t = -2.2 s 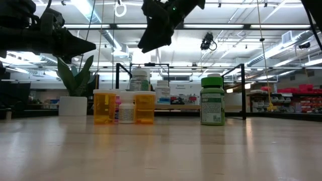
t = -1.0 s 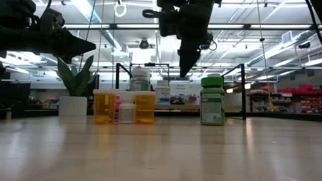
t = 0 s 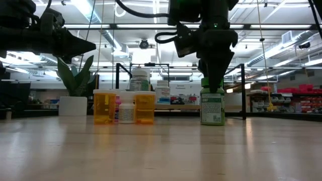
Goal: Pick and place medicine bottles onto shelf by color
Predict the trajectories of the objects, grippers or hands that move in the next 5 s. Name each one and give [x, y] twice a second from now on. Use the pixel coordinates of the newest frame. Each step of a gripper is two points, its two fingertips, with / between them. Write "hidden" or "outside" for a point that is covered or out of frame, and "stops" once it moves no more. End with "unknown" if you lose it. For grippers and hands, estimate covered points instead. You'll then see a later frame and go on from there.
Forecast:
green medicine bottle: [212, 102] [213, 102] [206, 89] [195, 79] [187, 82] [183, 82] [182, 80] [182, 82] [181, 86] [180, 91] [180, 93]
robot's right gripper: [214, 92]/[211, 95] [213, 94]/[211, 97] [207, 81]/[205, 84] [193, 70]/[194, 72] [182, 75]/[185, 76] [180, 78]/[183, 80] [180, 72]/[184, 74] [183, 84]/[186, 86] [178, 85]/[180, 87] stops

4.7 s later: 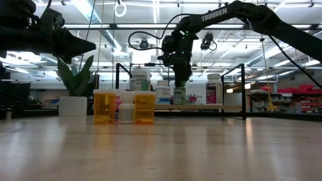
robot's right gripper: [176, 86]/[180, 89] [176, 82]/[180, 84] [179, 71]/[184, 73] [166, 42]/[171, 47] [149, 31]/[153, 39] [142, 25]/[146, 35] [139, 53]/[142, 61] [119, 61]/[125, 67] [114, 78]/[121, 81] [114, 85]/[121, 86] [109, 95]/[116, 95]

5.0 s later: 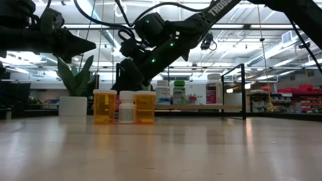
pink medicine bottle: [118, 106] [119, 105] [121, 104] [130, 83] [151, 75] [177, 70] [183, 84] [181, 93] stops
robot's right gripper: [109, 95]/[116, 95] [111, 96]/[116, 96] [114, 94]/[119, 95] [123, 75]/[127, 77] [143, 70]/[147, 72] [170, 62]/[175, 64] [176, 79]/[182, 80] [175, 87]/[181, 87] [174, 86]/[181, 87] [171, 77]/[179, 78] [156, 52]/[162, 58]

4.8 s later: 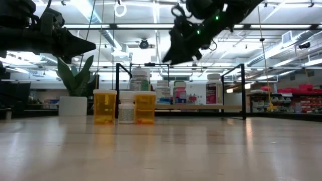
robot's right gripper: [162, 62]/[170, 65] [151, 45]/[157, 53] [122, 52]/[128, 58] [132, 61]/[136, 67] [137, 81]/[140, 85] [136, 85]/[141, 91] [139, 99]/[144, 101] [141, 99]/[145, 101] [137, 100]/[142, 103] [141, 105]/[144, 106] [145, 100]/[148, 102]

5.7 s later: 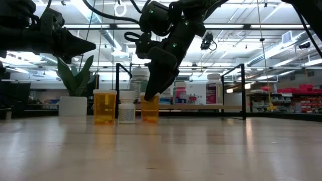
orange pill bottle: [150, 108] [161, 94] [178, 86] [193, 88] [197, 91] [194, 93] [195, 96] stops
robot's right gripper: [147, 99]/[150, 101] [157, 84]/[159, 87] [176, 78]/[177, 80] [192, 83]/[195, 84] [193, 85]/[198, 86] [190, 92]/[195, 92] [190, 92]/[195, 92] [189, 92]/[196, 92] [192, 79]/[199, 79] [192, 69]/[200, 69] [197, 77]/[205, 77]

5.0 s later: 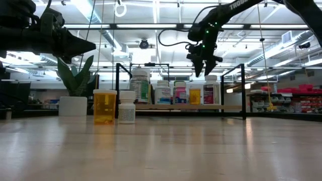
robot's right gripper: [197, 77]/[205, 77] [198, 78]/[207, 78] [200, 78]/[208, 79] [191, 71]/[198, 72] [165, 55]/[171, 59] [139, 34]/[144, 42] [124, 29]/[129, 38] [120, 47]/[126, 55] [119, 63]/[125, 69] [113, 53]/[119, 59] [126, 76]/[129, 82]

